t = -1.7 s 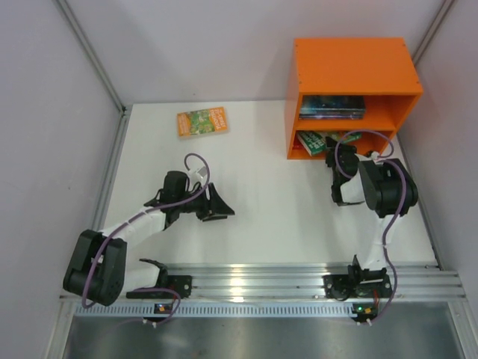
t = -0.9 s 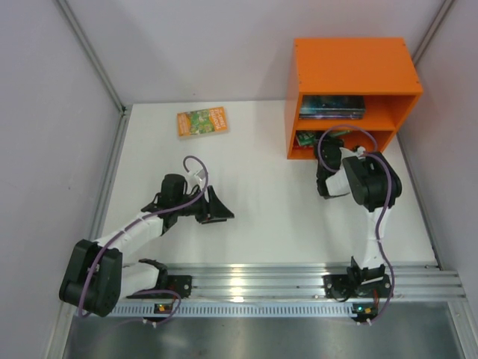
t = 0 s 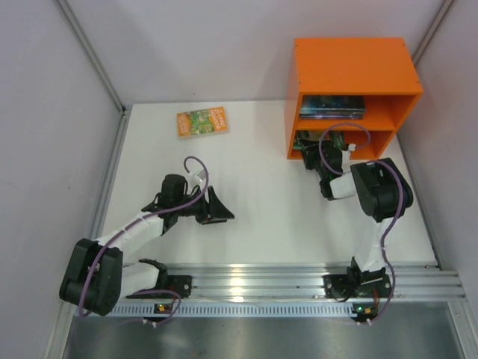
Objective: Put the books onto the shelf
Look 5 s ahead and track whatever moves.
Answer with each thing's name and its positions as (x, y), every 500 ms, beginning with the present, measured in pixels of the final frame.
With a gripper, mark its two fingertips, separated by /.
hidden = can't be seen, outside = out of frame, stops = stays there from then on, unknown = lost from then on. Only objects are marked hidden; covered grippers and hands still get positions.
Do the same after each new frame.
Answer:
robot's left gripper: (227, 219)/(234, 216) (226, 220)/(233, 217) (225, 223)/(232, 220) (225, 224)/(232, 220) (226, 225)/(233, 222) (226, 227)/(234, 223) (228, 228)/(236, 224) (230, 228)/(238, 225) (232, 228)/(240, 225) (235, 229)/(243, 226) (236, 224)/(245, 221)
robot's right gripper: (302, 140)/(303, 149) (304, 146)/(305, 156) (308, 148)/(308, 155) (308, 148)/(308, 149) (308, 143)/(308, 145) (310, 143)/(310, 147) (330, 145)/(330, 150) (331, 145)/(331, 149) (331, 143)/(332, 146) stops

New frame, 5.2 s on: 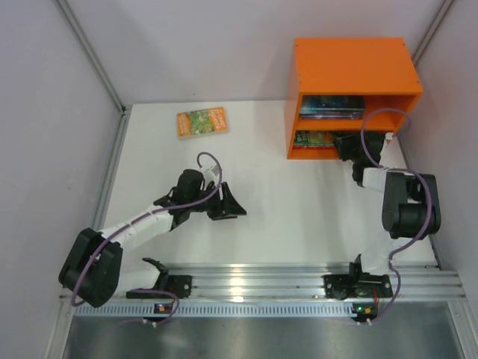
orange paperback book: (202, 122) (202, 122) (202, 122) (202, 123) (204, 124) (211, 135) (227, 163) (243, 192) (250, 204) stops
robot's left gripper: (237, 215)/(246, 212) (220, 171)/(233, 166) (188, 149)/(197, 139) (171, 135)/(181, 127) (177, 134)/(182, 130) (192, 148)/(192, 148) (222, 190)/(222, 190) (215, 201)/(224, 196) (220, 217)/(227, 213) stops
robot's right gripper: (334, 135)/(335, 141) (320, 163)/(327, 180) (316, 185)/(330, 195) (313, 197)/(328, 206) (314, 196)/(330, 204) (314, 197)/(330, 204) (311, 208)/(326, 215) (311, 207)/(326, 215) (293, 189)/(310, 193) (269, 170)/(287, 168) (263, 180)/(280, 176)

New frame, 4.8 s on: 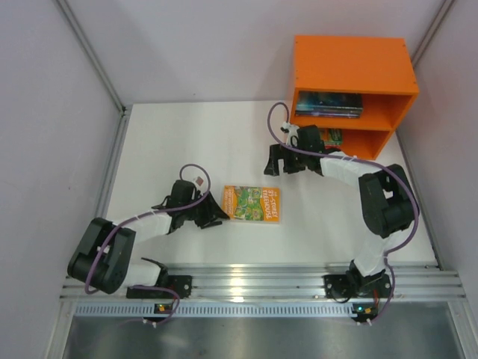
robot's left gripper: (221, 221)/(228, 217) (215, 215)/(222, 212) (219, 211)/(225, 208) (220, 184)/(229, 180) (218, 214)/(226, 209) (223, 216)/(231, 211) (225, 217)/(234, 212) (235, 208)/(235, 208) (230, 205)/(230, 205) stops
robot's right gripper: (265, 173)/(282, 169) (262, 185)/(279, 181) (267, 203)/(284, 197) (272, 206)/(292, 199) (268, 188)/(287, 180) (265, 212)/(281, 207) (256, 224)/(270, 221) (263, 214)/(280, 214) (255, 206)/(268, 211) (256, 208)/(260, 210) (257, 203)/(261, 206)

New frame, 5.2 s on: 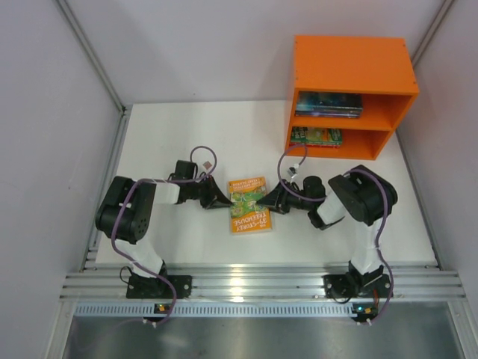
orange paperback book: (249, 205) (269, 212) (293, 197) (317, 177) (335, 157) (339, 144) (333, 138) (324, 134) (322, 132) (320, 133) (318, 134)
robot's left gripper: (231, 204)/(231, 204) (225, 207)/(230, 203) (216, 205)/(230, 197) (213, 212)/(228, 205) (215, 215)/(229, 208) (218, 217)/(232, 210) (222, 216)/(236, 210) stops
robot's right gripper: (257, 201)/(260, 204) (273, 213)/(274, 215) (308, 188)/(308, 190) (331, 175)/(331, 178) (341, 163)/(341, 166) (347, 145)/(347, 148) (337, 139)/(336, 142) (326, 134)/(326, 137) (322, 131)/(322, 134) (312, 136)/(312, 145) (307, 139)/(308, 150)

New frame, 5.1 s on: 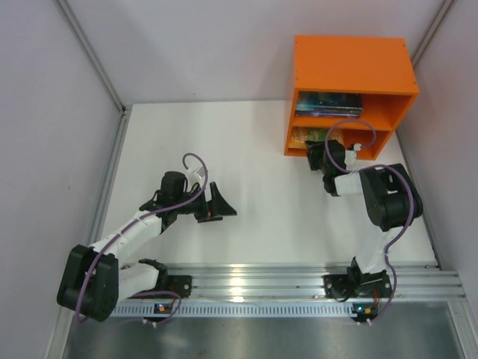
robot's right gripper: (307, 143)/(308, 152) (309, 142)/(310, 149) (310, 144)/(311, 147) (311, 138)/(311, 141) (310, 137)/(311, 140) (324, 141)/(324, 144) (328, 142)/(328, 145) (329, 139)/(329, 142) stops

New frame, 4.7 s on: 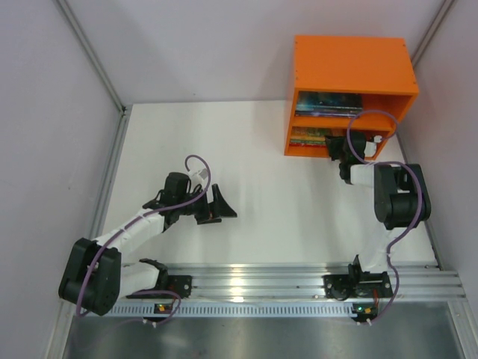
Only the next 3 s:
robot's left gripper: (222, 219)/(236, 214) (222, 219)/(236, 214) (222, 218)/(236, 213) (221, 189)/(236, 188) (218, 170)/(234, 173) (214, 183)/(229, 187) (213, 192)/(227, 196)
robot's right gripper: (327, 137)/(327, 140) (327, 137)/(327, 139) (326, 140)/(326, 143) (316, 149)/(322, 163) (325, 162)/(346, 167) (328, 191)/(352, 193) (330, 193)/(354, 196)

